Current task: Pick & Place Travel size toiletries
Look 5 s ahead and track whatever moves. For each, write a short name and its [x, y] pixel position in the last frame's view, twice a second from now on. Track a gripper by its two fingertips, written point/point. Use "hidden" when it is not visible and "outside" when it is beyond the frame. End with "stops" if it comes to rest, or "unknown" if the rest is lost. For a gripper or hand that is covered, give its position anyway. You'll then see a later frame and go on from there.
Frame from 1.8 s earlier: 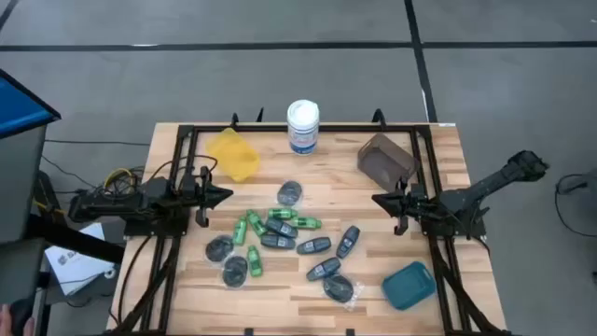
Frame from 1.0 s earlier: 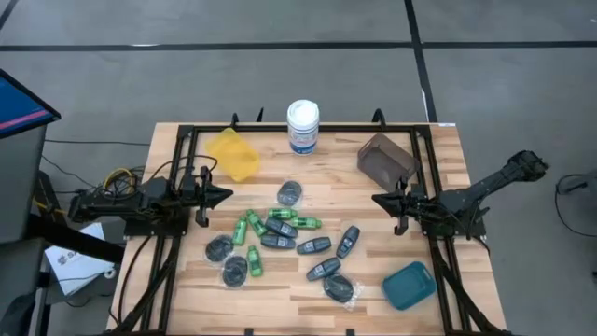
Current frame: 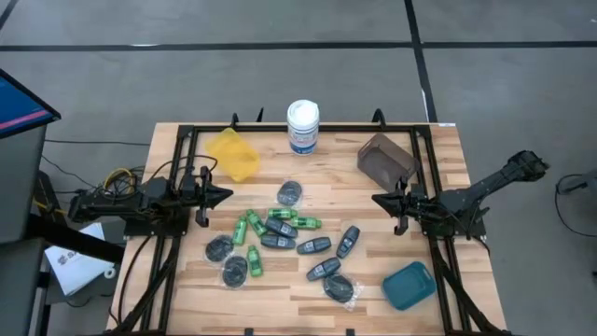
gray roll-on deodorant: [348, 242] [348, 242] [348, 242] [348, 242] [348, 242] [348, 242] [348, 242] [348, 242] [348, 242] [348, 243] [367, 197]
robot's left gripper: [233, 192]/[233, 192] [233, 191]/[233, 191] [227, 185]/[227, 185] [222, 182]/[222, 182] [222, 181]/[222, 181] [227, 181]/[226, 185] [230, 180]/[229, 189] stops
robot's right gripper: [372, 197]/[372, 196] [372, 196]/[372, 196] [373, 195]/[373, 195] [375, 187]/[375, 186] [369, 174]/[377, 160] [352, 208]/[356, 191] [347, 245]/[341, 228] [349, 249]/[342, 233] [353, 250]/[346, 236] [350, 246]/[346, 235] [354, 216]/[353, 204]

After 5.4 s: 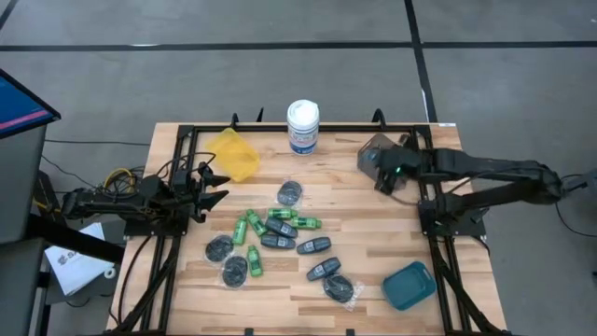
gray roll-on deodorant: [313, 245] [313, 245] [313, 245] [313, 245] [313, 245] [313, 245] [313, 245] [313, 245] [313, 245] [312, 245] [323, 217]
robot's right gripper: [375, 165]/[381, 154] [389, 150]/[398, 142] [381, 159]/[389, 151] [378, 164]/[386, 154] [369, 158]/[380, 144] [343, 195]/[347, 176] [319, 240]/[318, 220] [314, 252]/[311, 233] [316, 252]/[313, 235] [315, 249]/[313, 238] [325, 223]/[324, 211]

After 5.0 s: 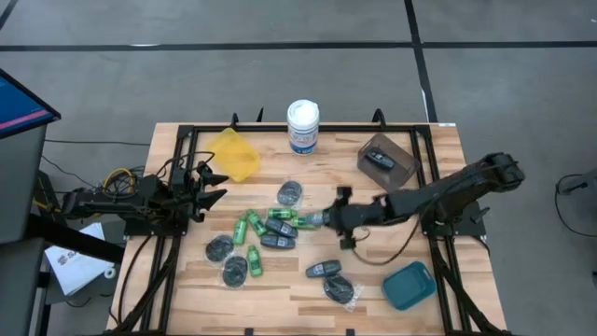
gray roll-on deodorant: [323, 217] [367, 160] [376, 166] [375, 168] [375, 170] [375, 170] hidden [375, 170] stops
robot's right gripper: [325, 223]/[324, 211] [367, 165]/[374, 155] [387, 161]/[395, 153] [377, 166]/[385, 158] [376, 167]/[385, 158] [374, 168]/[384, 157] [339, 195]/[344, 178] [326, 252]/[324, 228] [318, 277]/[314, 253] [318, 279]/[315, 259] [318, 275]/[315, 263]

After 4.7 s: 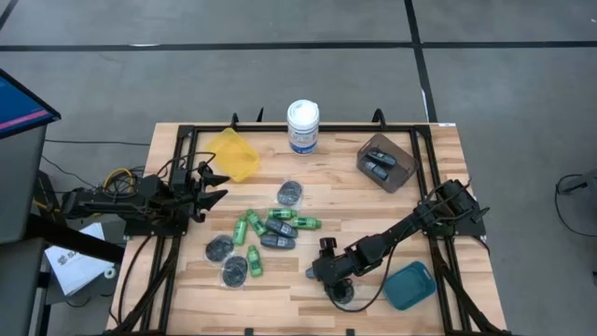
gray roll-on deodorant: [323, 269] [321, 259] [346, 198] hidden hidden hidden [397, 178] hidden [397, 178] stops
robot's right gripper: [317, 277]/[316, 263] [315, 267]/[313, 255] [338, 200]/[341, 188] [381, 167]/[390, 159] [389, 164]/[400, 160] [390, 165]/[401, 161] [390, 166]/[404, 160] [347, 169]/[358, 157] [316, 201]/[321, 185] [276, 220]/[279, 203] [264, 228]/[267, 212]

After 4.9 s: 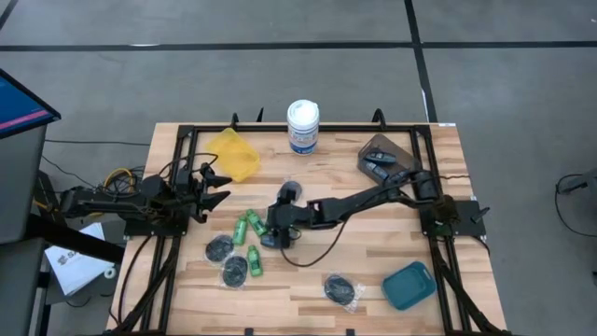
gray roll-on deodorant: [282, 228] [283, 227] [285, 225] [285, 225] [285, 224] [282, 223] [289, 206] [340, 180] [380, 163] [388, 162] [390, 163]
robot's left gripper: [232, 180]/[230, 191] [227, 176]/[225, 187] [208, 169]/[206, 178] [219, 177]/[219, 180] [233, 189]/[233, 189] stops
robot's right gripper: [265, 225]/[268, 208] [267, 230]/[269, 214] [276, 230]/[279, 215] [278, 228]/[280, 217] [278, 229]/[280, 217] [275, 229]/[277, 217] [277, 217]/[278, 204] [334, 174]/[339, 161] [372, 165]/[381, 156] [388, 153]/[397, 146] [390, 158]/[399, 150]

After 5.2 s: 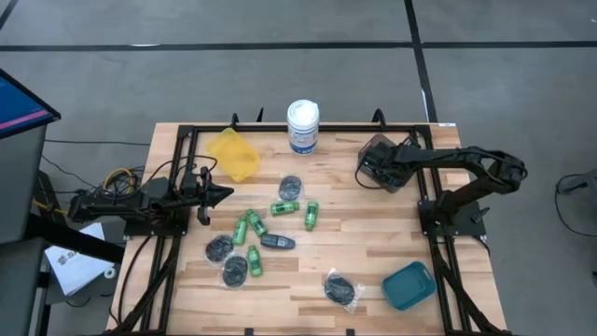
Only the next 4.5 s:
gray roll-on deodorant: [278, 242] [278, 242] [278, 242] [278, 242] [278, 242] [278, 242] [280, 240] [311, 211] [369, 166] [377, 162]
robot's right gripper: [390, 159]/[399, 150] [383, 160]/[395, 150] [325, 188]/[332, 173] [282, 230]/[284, 212] [267, 246]/[267, 229] [267, 249]/[268, 233] [268, 247]/[269, 235] [300, 208]/[302, 195] [360, 161]/[369, 153] [367, 155]/[376, 148]

